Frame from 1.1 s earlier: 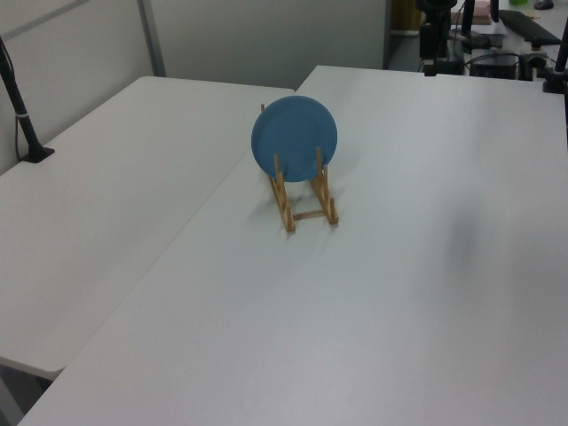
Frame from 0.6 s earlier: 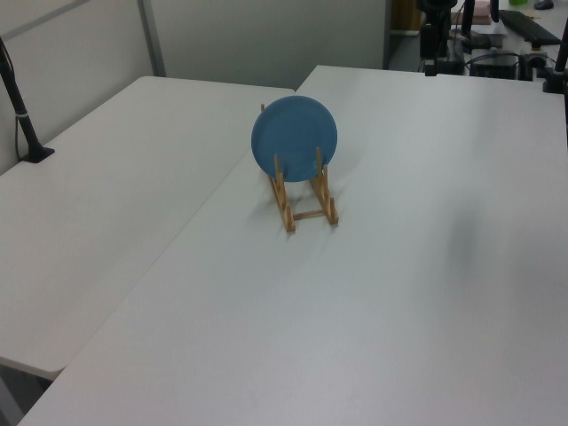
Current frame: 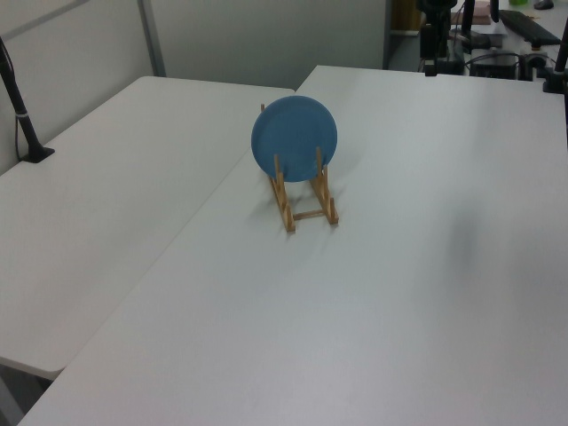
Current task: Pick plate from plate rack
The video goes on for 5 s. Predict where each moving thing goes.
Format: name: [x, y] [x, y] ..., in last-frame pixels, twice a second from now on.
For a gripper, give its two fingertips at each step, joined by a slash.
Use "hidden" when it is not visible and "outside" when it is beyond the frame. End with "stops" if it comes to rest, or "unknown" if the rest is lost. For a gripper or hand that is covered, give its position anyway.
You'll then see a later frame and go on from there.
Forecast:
gripper: [441, 57]/[432, 75] [441, 58]/[432, 76] [435, 62]/[426, 81] [415, 66]/[405, 86] [391, 77]/[380, 99] [367, 83]/[352, 106] [347, 85]/[330, 106] [333, 102]/[321, 116] [330, 105]/[321, 116] [329, 105]/[322, 115] [327, 107]/[325, 110]

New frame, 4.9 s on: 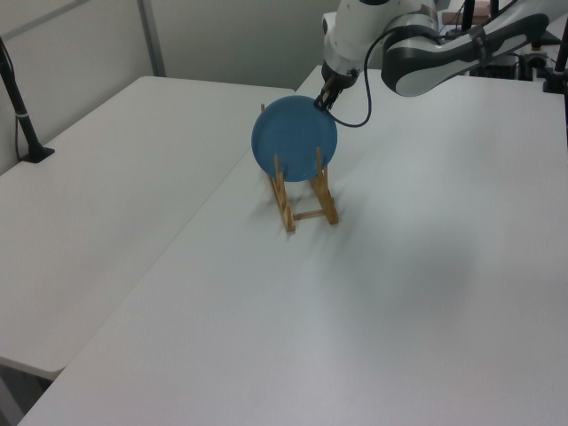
blue plate: [294, 138] [294, 134] [293, 119] [296, 101] [293, 98] [305, 117] [347, 152] [394, 192] [418, 226] [427, 245] [428, 247]
gripper: [327, 106]/[324, 110] [326, 104]/[325, 106] [325, 88]/[324, 89] [328, 68]/[327, 70] [329, 71]/[327, 72] [338, 90]/[336, 91] [367, 117]/[366, 118] [394, 153]/[394, 154] [406, 188]/[406, 189] [410, 211]/[411, 212] [404, 205]/[412, 214]

